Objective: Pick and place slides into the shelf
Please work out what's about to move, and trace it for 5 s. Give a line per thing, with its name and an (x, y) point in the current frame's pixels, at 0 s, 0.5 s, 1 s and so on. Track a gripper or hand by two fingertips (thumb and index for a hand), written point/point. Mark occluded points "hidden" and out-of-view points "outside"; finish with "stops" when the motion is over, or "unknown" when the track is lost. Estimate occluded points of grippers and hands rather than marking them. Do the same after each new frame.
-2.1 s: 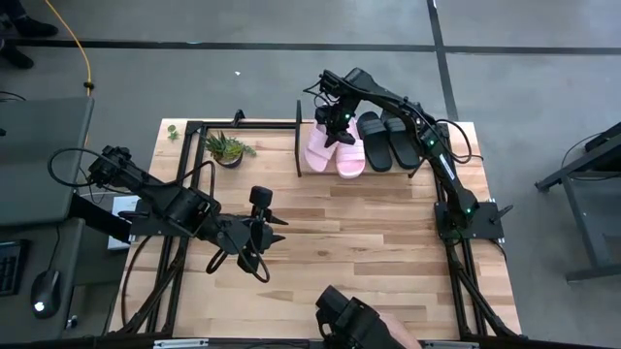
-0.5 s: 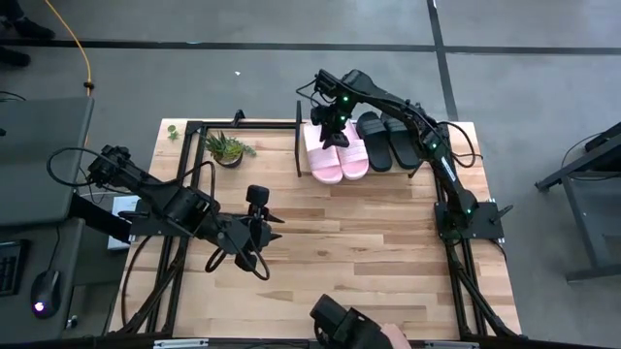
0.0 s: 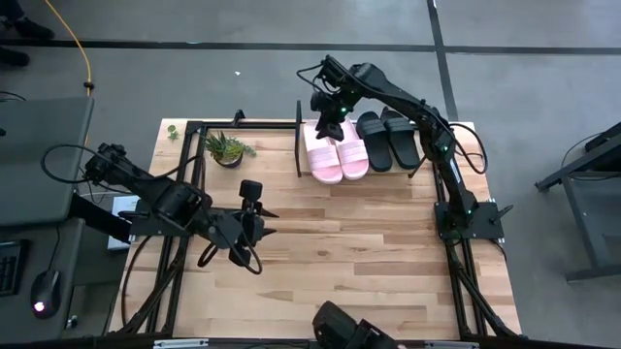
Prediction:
robot's left gripper: (278, 216)/(276, 228) (278, 218)/(276, 229) (270, 203)/(269, 215) (258, 193)/(258, 206) (248, 189)/(247, 202) (249, 197)/(248, 209) (251, 200)/(250, 213) (244, 198)/(243, 209) (244, 206)/(243, 217) (246, 203)/(245, 214) (252, 197)/(252, 207)
robot's right gripper: (317, 139)/(317, 132) (313, 140)/(317, 135) (305, 146)/(305, 139) (330, 145)/(329, 135) (359, 154)/(359, 142) (384, 173)/(383, 161) (402, 181)/(400, 169) (397, 187)/(395, 175) (389, 191)/(386, 180) (387, 193)/(385, 181) (385, 195)/(383, 184)

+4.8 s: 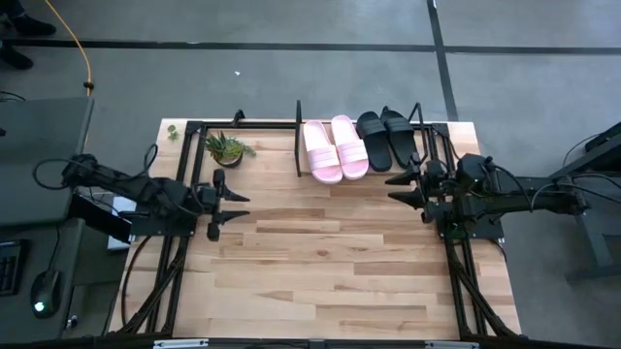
robot's right gripper: (386, 194)/(384, 183) (389, 201)/(385, 190) (394, 203)/(391, 192) (392, 204)/(389, 193) (390, 205)/(388, 194) (391, 203)/(388, 192) (389, 206)/(387, 196) (386, 211)/(383, 200) stops

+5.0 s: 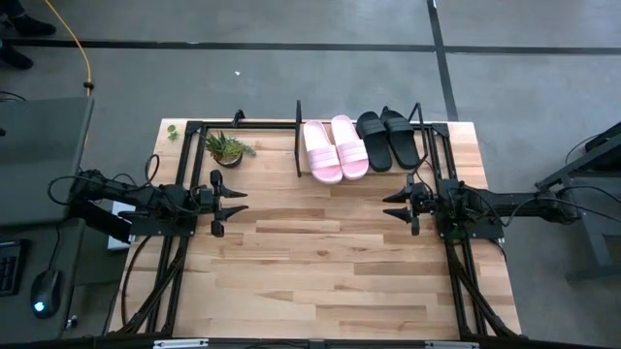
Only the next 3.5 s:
human hand: outside outside outside outside (1, 302)/(10, 297) (19, 289)/(33, 285) (24, 292)/(38, 282) (24, 294)/(38, 282)

